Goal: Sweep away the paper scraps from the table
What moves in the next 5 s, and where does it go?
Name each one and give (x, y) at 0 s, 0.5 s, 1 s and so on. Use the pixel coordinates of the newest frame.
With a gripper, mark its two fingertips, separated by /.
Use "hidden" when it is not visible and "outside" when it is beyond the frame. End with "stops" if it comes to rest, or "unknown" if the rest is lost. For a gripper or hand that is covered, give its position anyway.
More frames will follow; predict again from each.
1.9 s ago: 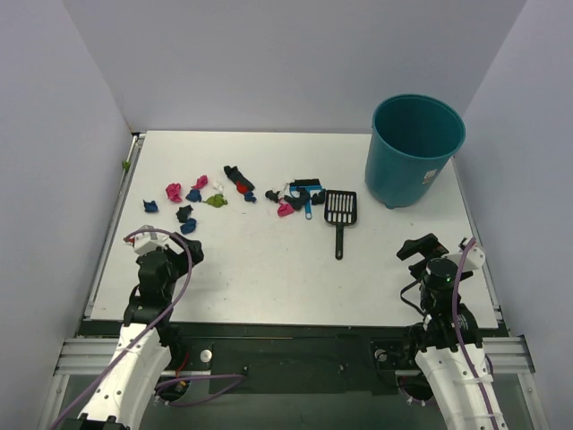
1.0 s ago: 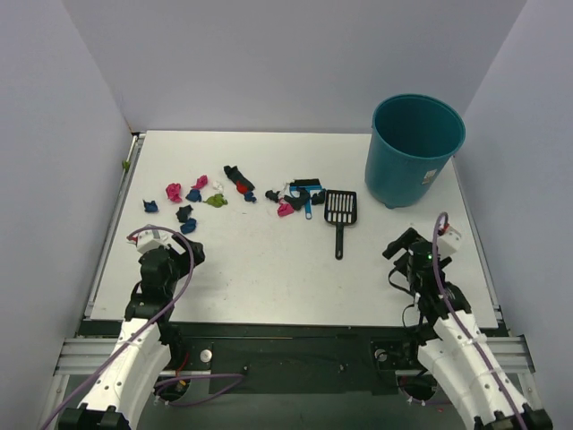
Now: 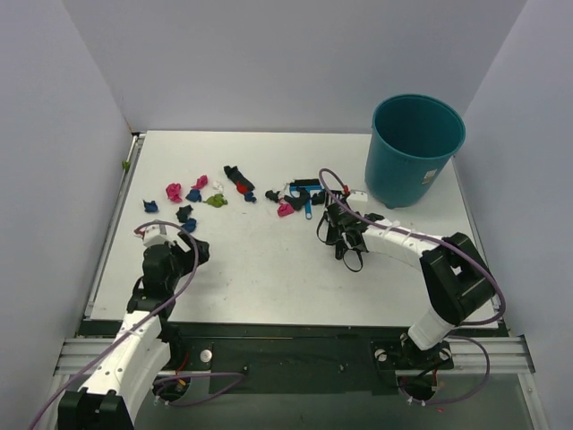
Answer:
blue hand brush: (307, 193) (307, 193) (306, 193) (305, 193) (305, 193) (305, 193) (306, 198) (297, 224) (305, 233) stops
black slotted scoop: (340, 217) (350, 216) (358, 218) stops
black paper scrap: (297, 200) hidden hidden hidden hidden hidden hidden hidden (295, 214) stops
black paper scrap: (318, 198) (318, 198) hidden hidden hidden (337, 203) (337, 203) (337, 203) hidden hidden hidden
robot's left gripper: (186, 256)/(207, 244) (252, 222)/(276, 221) (297, 213)/(315, 216) (299, 213)/(316, 216) (305, 210)/(315, 212) (304, 213)/(307, 214) (297, 212)/(300, 213) (278, 246)/(281, 247) (281, 254)/(284, 257) stops
robot's right gripper: (334, 240)/(349, 242) (340, 240)/(345, 241) (355, 239)/(360, 241) (355, 237)/(367, 242) (364, 235)/(376, 241) (369, 231)/(381, 238) (365, 228)/(377, 234) (343, 214)/(361, 224) (306, 210)/(318, 219) (307, 234)/(314, 237) (307, 236)/(311, 238)

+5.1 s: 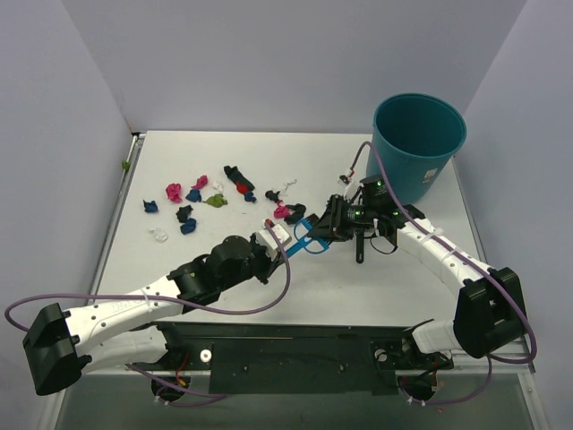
blue hand brush: (306, 236) (310, 229) (316, 215) (315, 202) (302, 208) (299, 205) (300, 203) (294, 207) (260, 211) (237, 211) (217, 210)
robot's left gripper: (283, 255)/(286, 258) (272, 243)/(289, 259) (256, 214)/(272, 214) (275, 214)/(281, 208) (279, 213)/(282, 206) (280, 211)/(282, 204) (280, 212)/(281, 207) (278, 215)/(278, 214) (245, 219)/(246, 219) (227, 220)/(229, 220) (206, 219)/(208, 219)
robot's right gripper: (308, 236)/(310, 237) (313, 224)/(314, 225) (322, 210)/(322, 211) (319, 200)/(319, 200) (305, 206)/(305, 206) (301, 202)/(301, 203) (301, 201)/(302, 201) (311, 196)/(320, 205) (360, 226)/(385, 236) (356, 251)/(379, 255) (354, 247)/(368, 250)

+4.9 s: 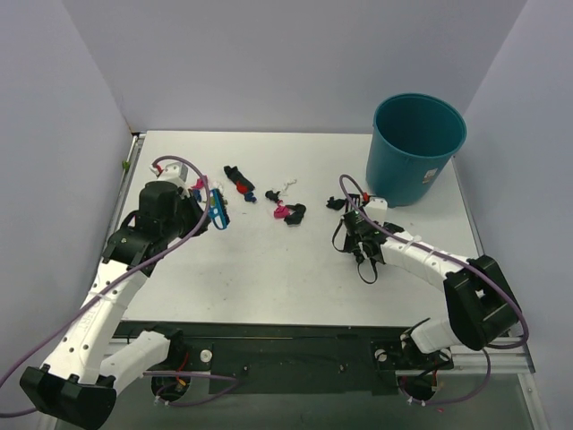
blue hand brush: (216, 209) (221, 214) (237, 215) (250, 214) (254, 225) (256, 234) (257, 236) (259, 235) (260, 235) (256, 229) (221, 192)
black slotted scoop: (361, 220) (367, 221) (326, 227) (284, 262) (286, 262) (288, 256) (289, 254) (288, 254) (288, 254) (289, 254) (293, 249)
robot's left gripper: (207, 218)/(209, 218) (212, 222)/(214, 222) (224, 222)/(226, 222) (237, 221)/(239, 220) (242, 229)/(244, 229) (246, 237)/(248, 236) (246, 240)/(248, 239) (248, 240)/(250, 239) (249, 240)/(251, 240) (250, 239)/(252, 239) (218, 202)/(221, 202)
robot's right gripper: (353, 247)/(368, 250) (358, 251)/(360, 252) (336, 260)/(339, 260) (302, 289)/(317, 279) (303, 276)/(323, 266) (304, 277)/(325, 266) (304, 272)/(325, 262) (303, 270)/(316, 263) (298, 265)/(305, 260) (298, 265)/(302, 263) (303, 262)/(306, 260)

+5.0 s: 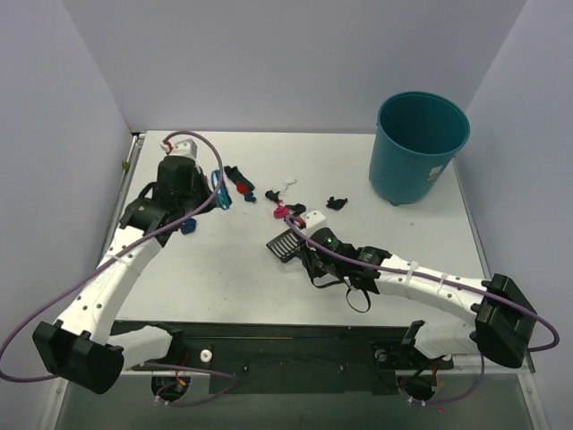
blue hand brush: (219, 190) hidden (192, 229) hidden (160, 186) (191, 205) (169, 180) (189, 182) (221, 198) (222, 207) (211, 214)
black slotted scoop: (294, 249) (297, 248) (298, 245) (298, 245) (298, 246) (296, 249) (296, 250) (296, 250) (294, 252) (283, 260) (266, 268)
pink paper scrap: hidden (174, 192) hidden hidden (174, 192) hidden (186, 191) hidden (222, 211) (239, 219) (239, 219)
pink paper scrap: hidden (201, 183) hidden hidden (201, 183) hidden (202, 182) (209, 187) (230, 200) (244, 204) (244, 205)
blue paper scrap: hidden hidden hidden hidden hidden (193, 214) (213, 223) (222, 227) (225, 229) (230, 234) (230, 234)
blue paper scrap: hidden (193, 195) hidden hidden (193, 195) hidden (202, 196) (208, 200) (232, 215) (251, 224) (251, 224)
blue paper scrap: (188, 227) (190, 226) (203, 223) (233, 221) (242, 220) (242, 220) (242, 220) (242, 220) (246, 226) (252, 236) (252, 236)
black paper scrap: hidden (184, 213) hidden (207, 211) (207, 211) (207, 211) (226, 209) (235, 208) (251, 214) (270, 222) (270, 222)
green paper scrap: hidden (216, 201) (216, 201) (216, 201) (216, 201) (216, 201) (219, 200) (223, 201) (244, 209) (261, 217) (261, 217)
white paper scrap: hidden (164, 235) (189, 236) (222, 241) (230, 243) (230, 243) (230, 243) (230, 243) (231, 245) stops
white paper scrap: hidden (218, 186) hidden (218, 186) (218, 186) (218, 186) (218, 186) (222, 188) (241, 199) (255, 207) (255, 207)
small blue paper scrap: (250, 197) (250, 197) (250, 197) (250, 197) (250, 197) (250, 197) (250, 197) (250, 197) (255, 199) (263, 202) (263, 202)
robot's left gripper: (212, 198)/(214, 198) (157, 193)/(160, 193) (169, 222)/(171, 222) (191, 213)/(193, 214) (159, 189)/(161, 190) (190, 202)/(192, 203) (174, 180)/(176, 181) (187, 180)/(189, 181) (225, 201)/(227, 202) (218, 198)/(220, 199) (212, 205)/(214, 206)
robot's right gripper: (304, 262)/(307, 260) (307, 262)/(311, 260) (310, 262)/(314, 260) (309, 261)/(312, 259) (310, 261)/(314, 259) (308, 264)/(312, 262) (308, 264)/(312, 262) (308, 264)/(311, 263) (305, 266)/(309, 264) (292, 277)/(295, 274) (281, 279)/(284, 276)

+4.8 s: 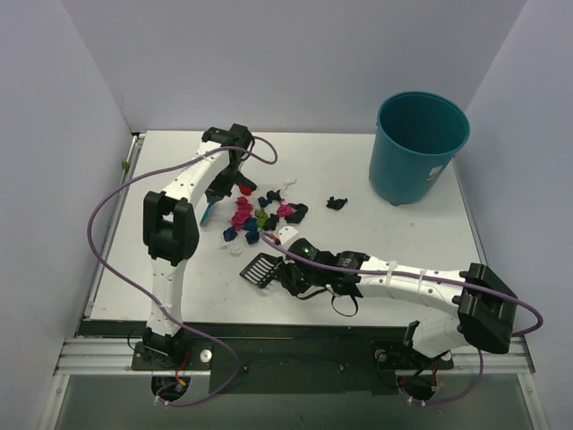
blue hand brush: (209, 211) (216, 221) (231, 232) (243, 231) (244, 223) (236, 207) (237, 202) (248, 212) (260, 221) (254, 215) (230, 209)
black slotted scoop: (269, 271) (261, 261) (258, 256) (260, 256) (266, 255) (279, 256) (283, 250) (281, 243) (282, 244) (284, 238) (293, 218)
pink paper scrap: (239, 219) (239, 219) (246, 221) (253, 224) (254, 223) (251, 219) (251, 218) (256, 225) (265, 237) (267, 228) (278, 205)
pink paper scrap: (244, 204) (245, 207) hidden (255, 213) (254, 213) (247, 208) (247, 207) (257, 216) (269, 228) (269, 216) (280, 198)
pink paper scrap: (285, 210) (285, 210) (287, 209) (291, 208) (294, 207) (294, 206) (295, 206) (297, 206) (298, 206) (298, 206) hidden
blue paper scrap: (230, 234) (230, 234) hidden hidden hidden (267, 229) (266, 230) (264, 230) hidden (274, 232) (283, 219)
blue paper scrap: (251, 224) (251, 224) hidden (262, 216) (262, 216) (262, 216) (262, 218) (262, 219) hidden (281, 220) (293, 207)
blue paper scrap: (252, 236) hidden hidden hidden hidden (271, 230) hidden hidden hidden (286, 228) (297, 216)
black paper scrap: (270, 222) (270, 222) (275, 222) (281, 220) (282, 218) (282, 218) hidden hidden hidden hidden (284, 219)
green paper scrap: (261, 217) (261, 216) (266, 214) (273, 212) (275, 211) (275, 211) hidden hidden hidden (283, 207) hidden
white paper scrap: (233, 248) (231, 247) hidden (248, 242) (249, 240) (253, 242) (252, 244) stops
white paper scrap: (255, 207) (256, 208) (260, 208) (265, 209) (266, 209) (265, 209) (265, 209) (266, 209) hidden hidden (270, 213)
red paper scrap: (245, 190) hidden hidden hidden hidden (245, 190) hidden hidden hidden hidden (261, 212)
black paper scrap: (297, 213) (297, 213) (299, 213) (303, 211) (305, 211) (306, 210) (308, 209) (309, 209) (311, 210) (311, 210) hidden
robot's left gripper: (210, 202)/(212, 203) (221, 211)/(223, 212) (237, 229)/(239, 230) (243, 221)/(245, 222) (241, 216)/(243, 216) (230, 199)/(232, 199) (234, 189)/(236, 190) (251, 206)/(253, 206) (257, 216)/(259, 216) (247, 210)/(250, 211) (213, 207)/(215, 207)
robot's right gripper: (283, 284)/(286, 281) (274, 273)/(278, 270) (274, 268)/(277, 265) (277, 270)/(280, 267) (283, 268)/(287, 265) (294, 272)/(298, 269) (305, 268)/(308, 266) (290, 256)/(294, 253) (294, 261)/(297, 258) (299, 259)/(302, 257) (306, 244)/(310, 242)

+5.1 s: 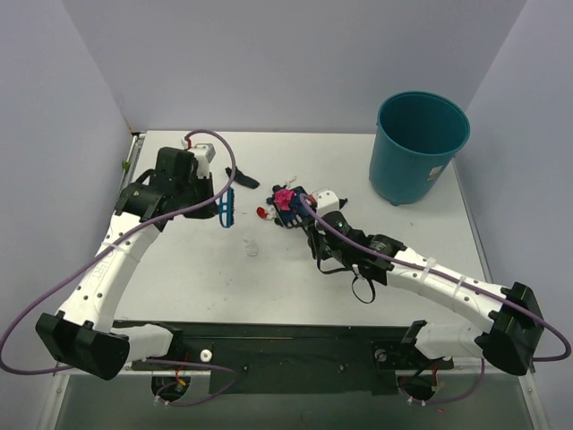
blue hand brush: (225, 207) (229, 219) (231, 225) (232, 229) (233, 230) (234, 231) (235, 231) (228, 229) (215, 210) (216, 179) (229, 164)
black slotted scoop: (296, 213) (335, 170) (387, 123) (406, 111) (411, 103) (409, 122) (383, 113) (338, 155) (321, 212) (331, 215) (333, 212)
pink paper scrap: (283, 201) (320, 155) (377, 108) (417, 108) hidden hidden hidden hidden hidden hidden hidden
pink paper scrap: (285, 194) (325, 150) (380, 103) (418, 103) hidden hidden hidden hidden hidden hidden hidden
blue paper scrap: (286, 215) (324, 170) (377, 122) hidden hidden hidden hidden hidden hidden hidden hidden
blue paper scrap: (296, 202) (338, 156) (392, 115) (414, 108) hidden hidden hidden hidden hidden hidden hidden
blue paper scrap: (300, 211) (343, 168) (394, 127) hidden hidden hidden hidden hidden hidden hidden hidden
robot's left gripper: (215, 211)/(217, 211) (219, 223)/(221, 223) (221, 229)/(223, 230) (223, 233)/(225, 233) (224, 233)/(226, 233) (224, 233)/(226, 233) (225, 234)/(227, 234) (223, 234)/(225, 234) (202, 220)/(204, 219) (209, 181)/(210, 179) (230, 156)/(230, 154)
robot's right gripper: (310, 241)/(314, 239) (342, 202)/(347, 202) (388, 151)/(392, 153) (401, 130)/(402, 134) (404, 120)/(403, 123) (402, 144)/(399, 147) (398, 131)/(397, 134) (337, 179)/(341, 179) (335, 236)/(339, 236) (340, 236)/(344, 236) (340, 236)/(344, 236)

